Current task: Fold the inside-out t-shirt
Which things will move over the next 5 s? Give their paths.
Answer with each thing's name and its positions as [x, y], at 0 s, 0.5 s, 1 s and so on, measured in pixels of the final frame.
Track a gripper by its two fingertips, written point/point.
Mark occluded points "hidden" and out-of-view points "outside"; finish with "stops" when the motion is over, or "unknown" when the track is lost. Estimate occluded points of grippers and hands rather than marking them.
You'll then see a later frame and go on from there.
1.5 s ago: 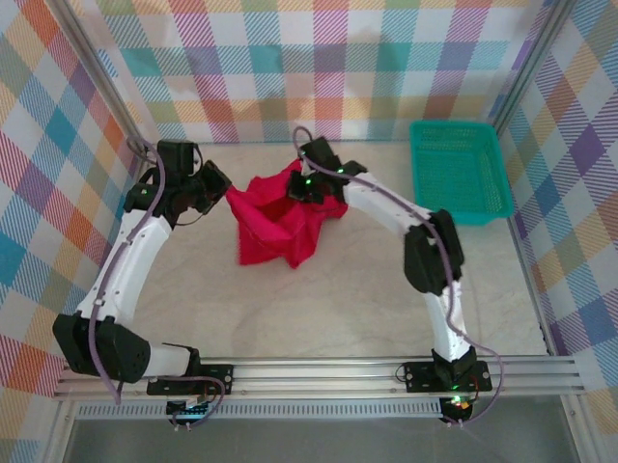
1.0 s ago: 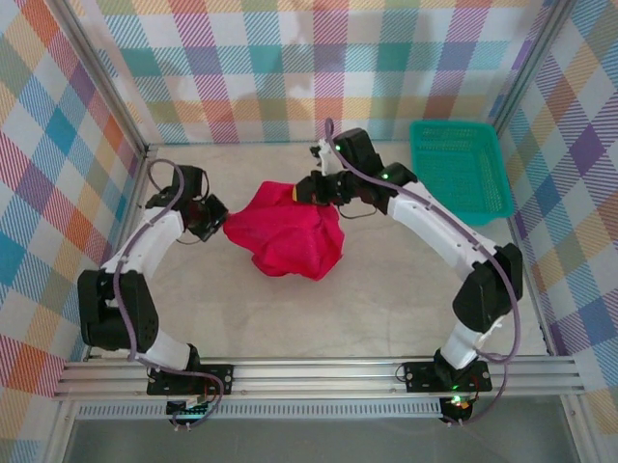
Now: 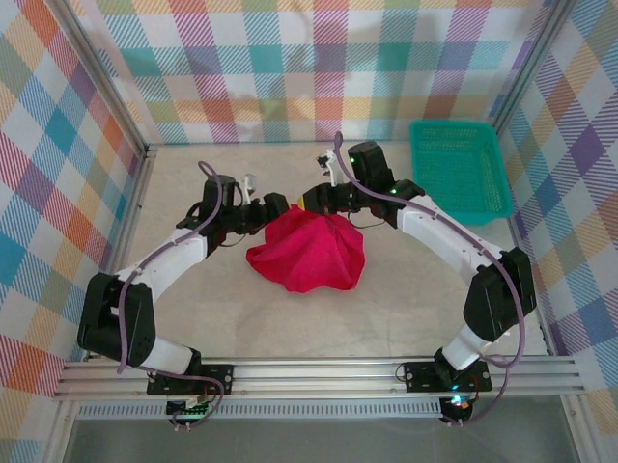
red t-shirt: [309, 249] [307, 252] [305, 255] [302, 258] [304, 256] [305, 253] [306, 253] [308, 251] [309, 244] [304, 243] [294, 237]
robot's left gripper: [274, 217]/[290, 206] [294, 217]/[294, 217] [283, 192]/[284, 192] [271, 201]/[272, 201] [270, 205]/[271, 205] [267, 214]/[281, 205] [289, 245]/[302, 240] [304, 226]/[304, 226] [304, 183]/[305, 183] [299, 185]/[299, 184] [284, 173]/[285, 173]
robot's right gripper: [299, 204]/[299, 204] [303, 213]/[303, 213] [338, 238]/[339, 238] [332, 269]/[337, 268] [308, 251]/[317, 249] [316, 208]/[317, 208] [315, 208]/[315, 208] [332, 204]/[333, 204] [343, 198]/[347, 198] [320, 228]/[325, 229] [303, 221]/[304, 221]

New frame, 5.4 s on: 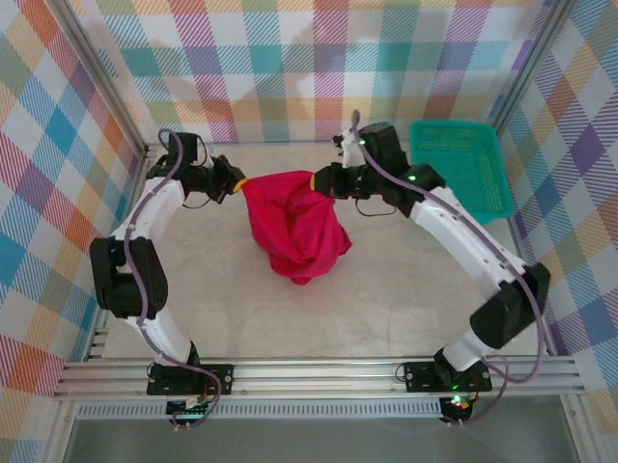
red t-shirt: [295, 222] [319, 236] [326, 238] [326, 238] [322, 223] [317, 232] [313, 238] [311, 234] [313, 235] stops
robot's left gripper: [246, 181]/[247, 180] [264, 212]/[272, 204] [307, 243]/[315, 240] [314, 254]/[315, 253] [312, 167]/[312, 166] [294, 219]/[294, 218] [294, 215]/[294, 215] [247, 195]/[247, 195] [248, 204]/[248, 204] [279, 221]/[297, 215] [306, 227]/[306, 227]
robot's right gripper: [313, 183]/[314, 184] [328, 190]/[329, 190] [328, 190]/[328, 190] [329, 187]/[330, 188] [363, 199]/[364, 199] [353, 205]/[363, 209] [310, 235]/[324, 238] [325, 177]/[325, 177] [373, 215]/[373, 216] [360, 220]/[361, 220] [361, 219]/[362, 219]

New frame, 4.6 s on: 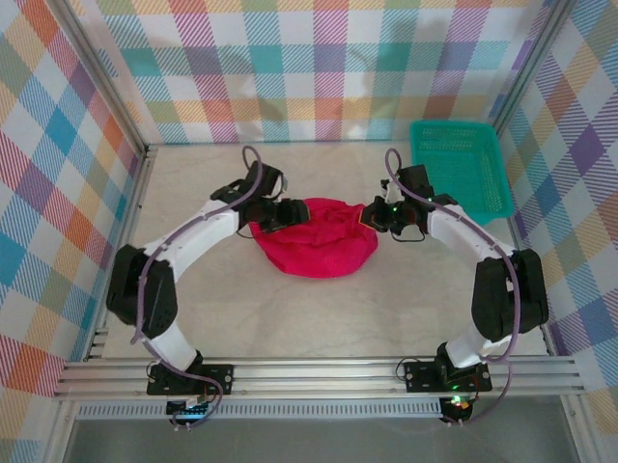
red t-shirt: [316, 237] [315, 237] [315, 236] [315, 236] [315, 236] [313, 234] [317, 236] [315, 239] [316, 239] [330, 235] [292, 178]
robot's left gripper: [287, 224]/[305, 218] [304, 223]/[304, 223] [284, 163]/[290, 161] [294, 214]/[310, 210] [303, 219]/[309, 218] [300, 205]/[301, 205] [284, 138]/[284, 138] [295, 167]/[295, 167] [250, 251]/[267, 236] [283, 242]/[287, 239] [238, 143]/[239, 143]
robot's right gripper: [360, 220]/[361, 220] [362, 218]/[362, 219] [364, 219]/[365, 219] [363, 220]/[364, 220] [362, 219]/[363, 220] [363, 214]/[363, 214] [367, 217]/[367, 217] [347, 216]/[362, 219] [332, 239]/[349, 241] [335, 201]/[336, 202] [355, 134]/[356, 134]

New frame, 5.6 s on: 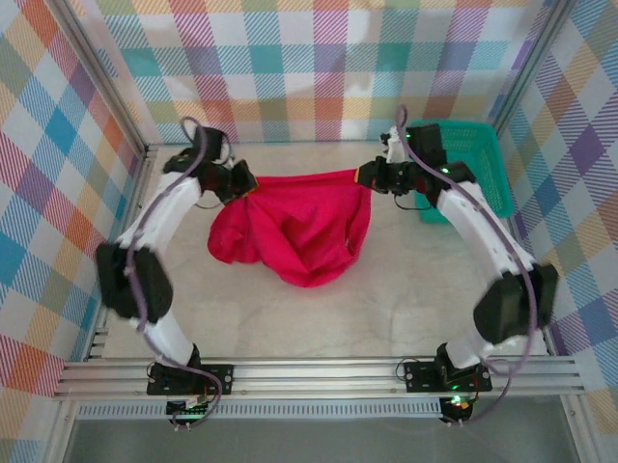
red t-shirt: [296, 223] [308, 235] [308, 236] [307, 236] [305, 235] [304, 234] [302, 232] [300, 230] [296, 234] stops
robot's left gripper: [251, 187]/[252, 186] [268, 217]/[285, 213] [272, 246]/[286, 242] [273, 236]/[273, 235] [282, 223]/[283, 223] [282, 223]/[282, 223] [280, 216]/[281, 216] [279, 205]/[280, 205] [277, 217]/[287, 211] [279, 235]/[290, 229] [284, 238]/[296, 231]
robot's right gripper: [358, 177]/[359, 177] [358, 190]/[370, 195] [316, 237]/[331, 236] [320, 229]/[321, 229] [364, 232]/[364, 232] [327, 233]/[335, 232] [309, 229]/[311, 229] [315, 211]/[316, 211] [341, 260]/[342, 260] [319, 235]/[328, 234] [312, 294]/[320, 293]

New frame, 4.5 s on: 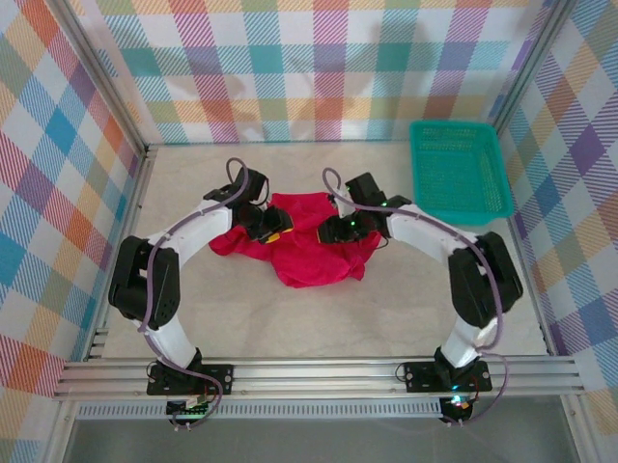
red t-shirt: [297, 235] [298, 236] [298, 236] [298, 235] [298, 235] [299, 235] [301, 235] [301, 233] [304, 218] [308, 203] [311, 187]
robot's left gripper: [279, 236]/[290, 229] [284, 238]/[297, 231] [286, 245]/[300, 239] [306, 265]/[309, 264] [303, 261]/[303, 261] [294, 259]/[295, 259] [288, 242]/[288, 242] [246, 236]/[259, 228] [243, 236]/[257, 228] [248, 230]/[249, 230] [174, 137]/[174, 136]
robot's right gripper: [319, 238]/[327, 237] [312, 294]/[322, 292] [330, 261]/[335, 261] [334, 264]/[338, 264] [318, 265]/[328, 266] [317, 252]/[318, 252] [338, 259]/[338, 259] [364, 237]/[365, 237] [373, 221]/[374, 222] [371, 218]/[372, 218] [411, 134]/[412, 134]

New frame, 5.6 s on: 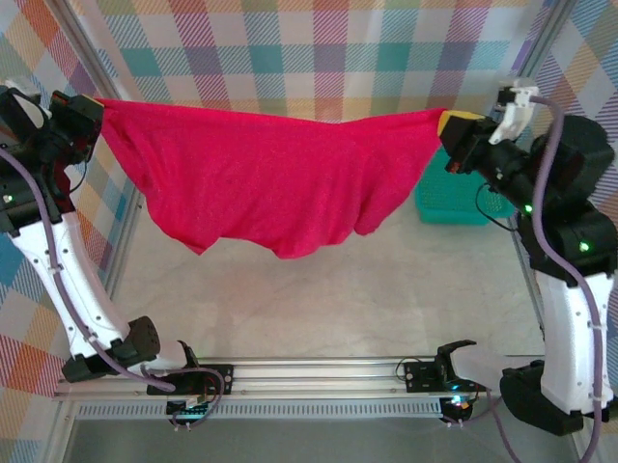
red t-shirt: [267, 173] [272, 220] [280, 242] [280, 242] [281, 221] [282, 221] [285, 223] [293, 235] stops
robot's left gripper: [95, 106]/[95, 105] [180, 126]/[181, 124] [213, 195]/[231, 178] [238, 255]/[256, 242] [226, 232]/[245, 220] [215, 284]/[239, 267] [227, 270]/[227, 270] [203, 237]/[203, 236] [216, 228]/[231, 221] [303, 237]/[319, 235] [313, 231]/[314, 231]
robot's right gripper: [445, 114]/[446, 113] [397, 118]/[398, 118] [360, 166]/[380, 168] [344, 251]/[362, 255] [353, 219]/[369, 223] [340, 272]/[354, 274] [343, 263]/[344, 264] [362, 245]/[363, 245] [347, 210]/[360, 213] [353, 255]/[359, 257] [357, 271]/[358, 271]

